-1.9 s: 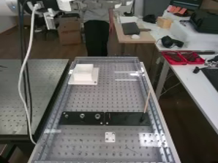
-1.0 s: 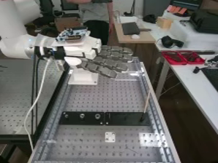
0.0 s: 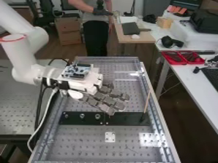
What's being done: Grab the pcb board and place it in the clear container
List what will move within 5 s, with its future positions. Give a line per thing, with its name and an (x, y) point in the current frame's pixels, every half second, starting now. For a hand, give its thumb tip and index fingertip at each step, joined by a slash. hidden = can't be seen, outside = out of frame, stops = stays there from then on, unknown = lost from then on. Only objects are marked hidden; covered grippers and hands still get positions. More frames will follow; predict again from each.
white and grey robot hand: (105, 96)/(113, 91) (106, 105)/(113, 102) (107, 109)/(112, 107) (107, 112)/(112, 110) (108, 113)/(113, 111) (109, 114)/(113, 111) (109, 114)/(113, 112) (109, 115)/(113, 113) (110, 115)/(113, 113) (110, 115)/(113, 113) (112, 96)/(116, 93)
human hand in black glove on the left: (108, 15)/(112, 15) (108, 21)/(111, 21) (108, 23)/(111, 23) (108, 24)/(111, 25) (109, 24)/(111, 25) (109, 25)/(112, 25) (109, 25)/(112, 26) (109, 25)/(112, 26) (109, 26)/(112, 26) (110, 25)/(112, 25) (111, 11)/(114, 11)

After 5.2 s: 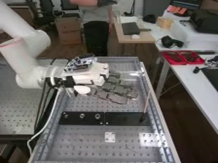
small red PCB board: hidden (118, 51) hidden hidden hidden (120, 79) stops
white and grey robot hand: (113, 86)/(118, 84) (116, 51)/(120, 48) (118, 58)/(122, 55) (120, 65)/(124, 63) (122, 70)/(128, 68) (122, 69)/(138, 62) (120, 66)/(140, 59) (114, 53)/(135, 49) (101, 44)/(123, 40) (96, 41)/(121, 35) (95, 40)/(121, 33)
human hand in black glove on the left: (111, 4)/(115, 4) outside outside outside (115, 12)/(119, 12) (115, 11)/(121, 10) (114, 7)/(120, 6) outside outside outside outside
bare human hand on the right: (109, 29)/(110, 33) (110, 29)/(111, 33) (109, 29)/(110, 33) (109, 30)/(110, 34) (109, 30)/(109, 34) (109, 30)/(110, 34) (112, 29)/(114, 33) (121, 29)/(127, 30) (123, 29)/(130, 29) stops

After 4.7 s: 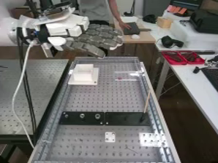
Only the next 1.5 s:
bare human hand on the right: (123, 29)/(129, 29) (123, 29)/(130, 29) (123, 29)/(130, 28) (117, 28)/(120, 30)

